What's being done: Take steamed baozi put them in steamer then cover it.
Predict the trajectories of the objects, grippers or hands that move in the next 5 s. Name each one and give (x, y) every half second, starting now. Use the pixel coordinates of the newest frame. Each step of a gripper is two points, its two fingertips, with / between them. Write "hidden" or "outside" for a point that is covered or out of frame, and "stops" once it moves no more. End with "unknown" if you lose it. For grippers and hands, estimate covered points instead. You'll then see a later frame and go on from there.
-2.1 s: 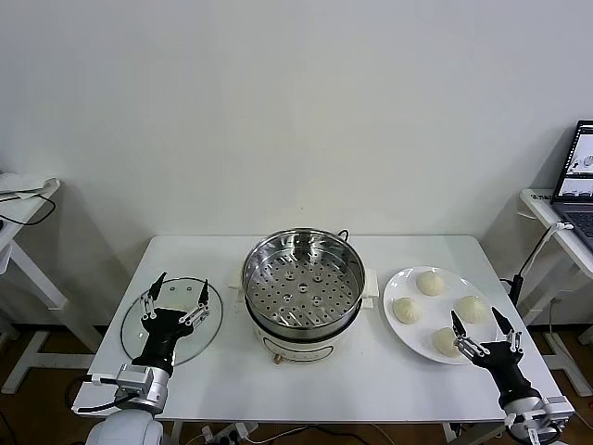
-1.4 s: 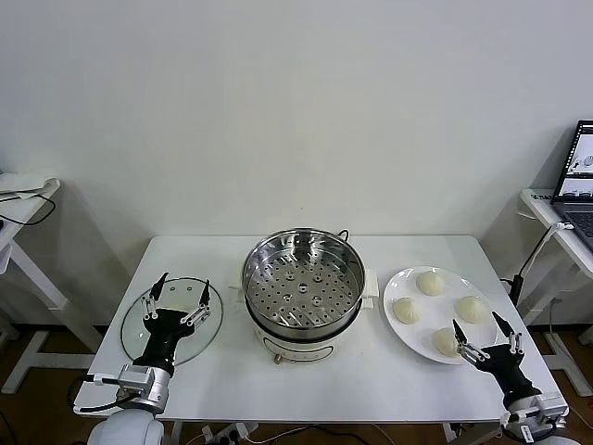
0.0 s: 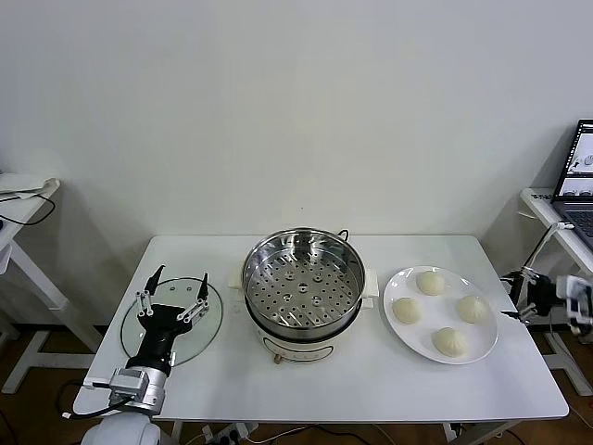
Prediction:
white baozi: (430, 283) (430, 283) (430, 283) (430, 283) (430, 283) (430, 281) (432, 275) (434, 268) (405, 237) (367, 222) (329, 240)
robot's left gripper: (160, 264)/(206, 272) (159, 264)/(205, 271) (159, 262)/(205, 269) (160, 263)/(206, 270) (162, 263)/(208, 271) (163, 264)/(208, 271) (163, 264)/(208, 271) (161, 263)/(207, 271) (156, 267)/(202, 274) (145, 267)/(192, 274) (140, 268)/(187, 274)
robot's right gripper: (502, 273)/(503, 307) (490, 252)/(495, 284) (463, 258)/(469, 287) (446, 264)/(451, 292) (439, 265)/(444, 293) (436, 268)/(441, 294) (435, 270)/(439, 294) (438, 252)/(444, 276) (402, 205)/(421, 228) (337, 212)/(364, 223) (303, 239)/(331, 244)

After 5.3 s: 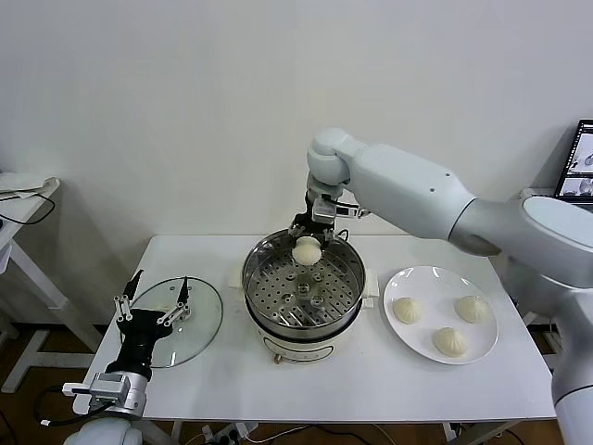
robot's left gripper: (138, 269)/(186, 275) (139, 268)/(186, 274) (139, 269)/(186, 276) (145, 269)/(193, 277) (152, 268)/(200, 277) (154, 269)/(201, 278) stops
robot's right gripper: (296, 247)/(323, 251) (297, 253)/(324, 258) (295, 241)/(328, 252) (361, 216)/(388, 242) (407, 248)/(420, 280) (410, 278)/(419, 308) (410, 289)/(418, 319) (410, 293)/(419, 323) (410, 297)/(417, 322) (409, 298)/(416, 323) (420, 286)/(427, 311)

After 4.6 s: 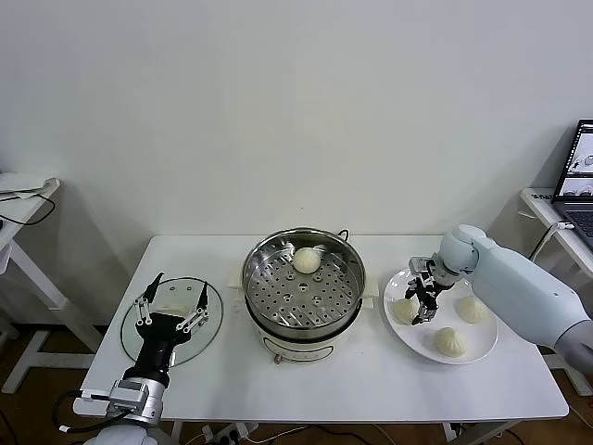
white baozi: (407, 310) (413, 297) (407, 267) (347, 255) (296, 265) (287, 273) (277, 281) (271, 286) stops
robot's left gripper: (159, 272)/(205, 280) (158, 271)/(205, 280) (162, 270)/(208, 279) (153, 267)/(201, 276) (148, 267)/(196, 275) (147, 268)/(195, 276) (148, 270)/(195, 278) (150, 270)/(199, 279) (154, 270)/(203, 279) stops
robot's right gripper: (410, 298)/(417, 322) (422, 280)/(429, 306) (405, 248)/(412, 277) (343, 240)/(350, 267) (297, 252)/(303, 278) (277, 264)/(282, 288) (276, 261)/(283, 292) (351, 246)/(363, 279) (427, 276)/(441, 309) (446, 310)/(461, 343) (453, 319)/(468, 352)

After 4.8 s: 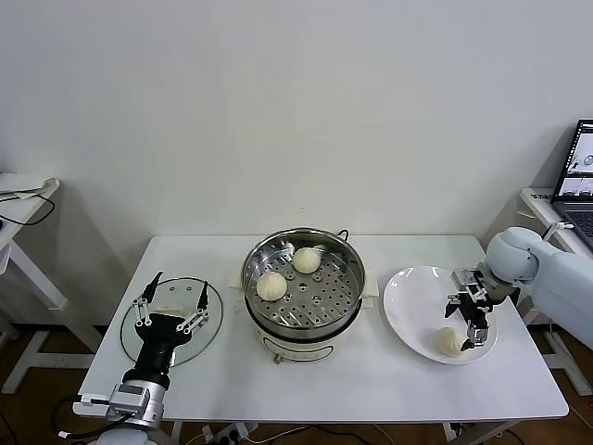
white baozi: (449, 341) (449, 341) (449, 341) (452, 336) (447, 300) (413, 268) (363, 252) (326, 262) (309, 286) (302, 302) (302, 310)
robot's right gripper: (451, 316)/(465, 350) (454, 323)/(467, 355) (451, 326)/(462, 354) (452, 324)/(462, 351) (449, 280)/(463, 308) (405, 231)/(431, 255) (344, 228)/(374, 241) (311, 261)/(342, 267) (293, 284)/(324, 289) (289, 301)/(320, 306) (287, 304)/(323, 309)

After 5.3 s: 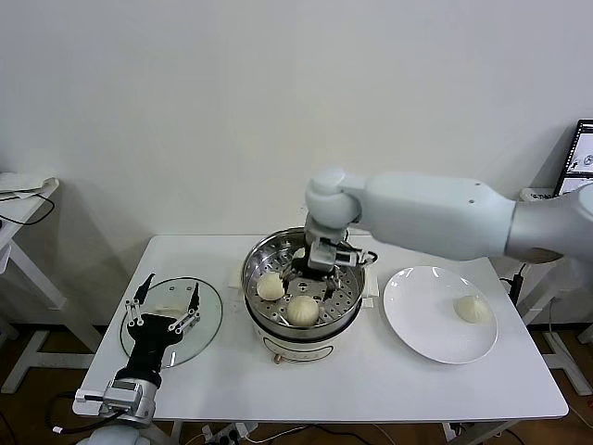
white baozi: (472, 309) (472, 309) (472, 309) (472, 309) (472, 309) (472, 309) (472, 309) (471, 308) (470, 306) (468, 279) (419, 262)
robot's left gripper: (150, 273)/(197, 281) (154, 274)/(202, 283) (158, 272)/(205, 282) (159, 273)/(206, 283) (160, 274)/(206, 284) (160, 275)/(207, 284) (161, 275)/(207, 285) (162, 274)/(208, 284) (162, 274)/(208, 284) (162, 272)/(209, 282) (160, 269)/(207, 279)
robot's right gripper: (292, 287)/(329, 296) (366, 247)/(396, 272) (438, 257)/(457, 287) (464, 279)/(480, 309) (471, 288)/(486, 317) (472, 291)/(485, 321) (471, 293)/(485, 322) (470, 295)/(482, 321) (471, 292)/(484, 317) (464, 264)/(474, 291) (417, 246)/(426, 276)

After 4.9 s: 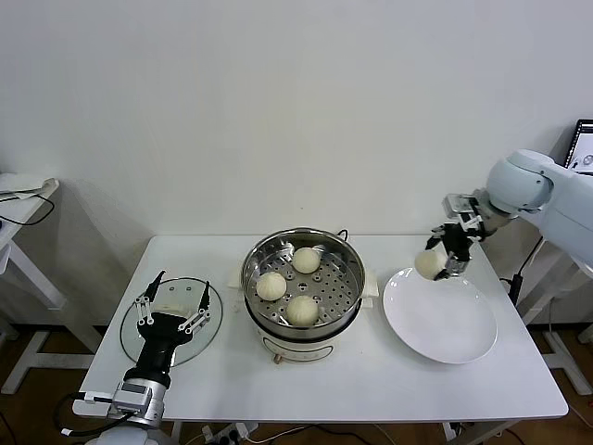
white baozi: (430, 264) (376, 253) (338, 262) (333, 279) (334, 284) stops
robot's left gripper: (161, 270)/(208, 280) (157, 264)/(205, 274) (153, 265)/(200, 274) (154, 267)/(200, 276) (154, 267)/(200, 277) (156, 268)/(202, 277) (154, 269)/(200, 278) (147, 266)/(193, 274) (142, 265)/(188, 273) (145, 267)/(189, 275) (146, 284)/(181, 301)
robot's right gripper: (427, 249)/(436, 278) (376, 239)/(384, 270) (340, 249)/(348, 277) (334, 265)/(342, 292) (335, 270)/(342, 297) (334, 268)/(343, 299) (347, 244)/(352, 276) (370, 199)/(361, 233) (411, 170)/(379, 194) (442, 234)/(402, 243) (454, 269)/(413, 270)

